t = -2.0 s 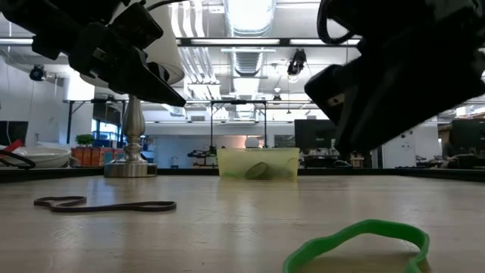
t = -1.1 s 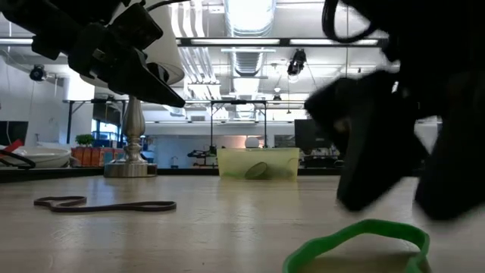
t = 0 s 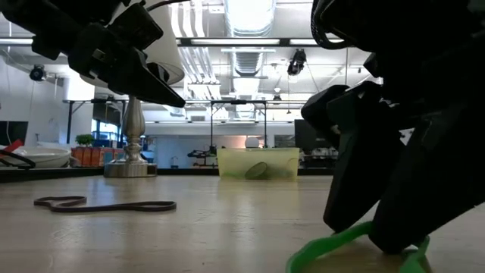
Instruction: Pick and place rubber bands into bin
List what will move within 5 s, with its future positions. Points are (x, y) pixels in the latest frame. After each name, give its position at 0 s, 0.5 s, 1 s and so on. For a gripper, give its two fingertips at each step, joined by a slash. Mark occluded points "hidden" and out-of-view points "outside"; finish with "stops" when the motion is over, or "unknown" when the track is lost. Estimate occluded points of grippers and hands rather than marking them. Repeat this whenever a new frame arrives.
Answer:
green rubber band: (358, 256) (421, 249) (323, 145) (260, 85) (258, 95) (267, 110) (275, 128) (278, 158) (279, 170) stops
robot's left gripper: (183, 104)/(177, 102) (183, 104)/(177, 102) (183, 104)/(177, 102) (183, 104)/(177, 101) (184, 102)/(179, 99) (189, 95)/(183, 92) (189, 95)/(183, 91) (189, 95)/(183, 91) (189, 95)/(183, 91) (187, 97)/(182, 94) (172, 145)/(160, 141)
robot's right gripper: (380, 253)/(338, 236) (374, 254)/(373, 254) (296, 132)/(296, 132) (257, 66)/(257, 66) (262, 90)/(262, 90) (272, 114)/(272, 114) (280, 122)/(280, 122) (280, 132)/(280, 132) (272, 133)/(274, 133) (267, 132)/(272, 131) (252, 108)/(253, 108)

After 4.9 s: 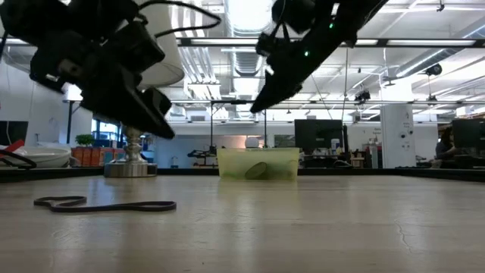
dark purple rubber band: (104, 205) (104, 205) (104, 205) (105, 205) (107, 205) (107, 204) (108, 203) (124, 187) (157, 157) (195, 123) (214, 116)
robot's left gripper: (171, 134)/(161, 129) (184, 163)/(168, 161) (189, 163)/(170, 167) (188, 206)/(169, 213) (174, 228)/(155, 236) (150, 246)/(141, 250) (169, 214)/(169, 214) (184, 166)/(184, 166) (195, 104)/(195, 104) (210, 74)/(210, 75) (228, 71)/(228, 71)
robot's right gripper: (252, 114)/(254, 114) (266, 92)/(262, 94) (287, 65)/(281, 67) (288, 56)/(283, 59) (289, 59)/(284, 61) stops

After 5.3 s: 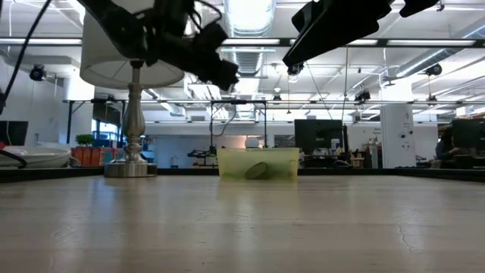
dark purple rubber band: (224, 116) (236, 138) (248, 160) (253, 170) stops
robot's left gripper: (236, 78)/(236, 78) (257, 114)/(257, 114) (256, 122)/(256, 122) (256, 119)/(259, 121) (241, 87)/(244, 88) outside outside outside (101, 1)/outside (105, 23)/(97, 21) (116, 44)/(109, 42)
robot's right gripper: (291, 61)/(287, 63) (294, 65)/(290, 67) (295, 67)/(291, 69) (293, 63)/(288, 65) (269, 7)/(266, 11) outside outside outside outside outside (383, 31)/(376, 35)

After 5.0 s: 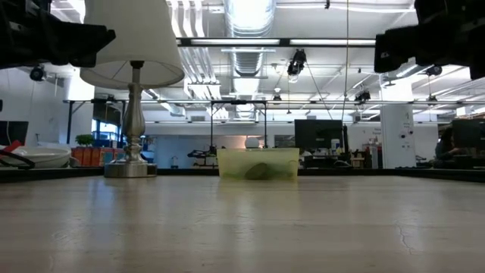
robot's left gripper: (116, 44)/(109, 42) (116, 54)/(110, 53) (117, 54)/(111, 52) (112, 62)/(103, 62) (118, 72)/(111, 72) (121, 87)/(114, 87) (121, 82)/(114, 84) (121, 81)/(114, 82) (120, 80)/(113, 81) (119, 86)/(112, 87) (119, 86)/(112, 87)
robot's right gripper: (383, 31)/(376, 35) (374, 65)/(369, 68) (374, 70)/(369, 73) (374, 70)/(369, 73) (374, 70)/(369, 73) (374, 72)/(369, 75) (392, 57)/(384, 59) (405, 20)/(398, 23) (414, 17)/(409, 19) (398, 58)/(395, 59) (391, 62)/(389, 63)

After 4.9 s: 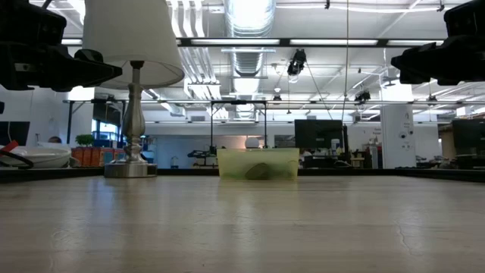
robot's left gripper: (119, 86)/(111, 87) (124, 88)/(118, 88) (127, 96)/(123, 96) (128, 81)/(124, 79) (117, 74)/(109, 72) (118, 77)/(110, 75) stops
robot's right gripper: (395, 62)/(392, 62) (382, 68)/(380, 69) stops

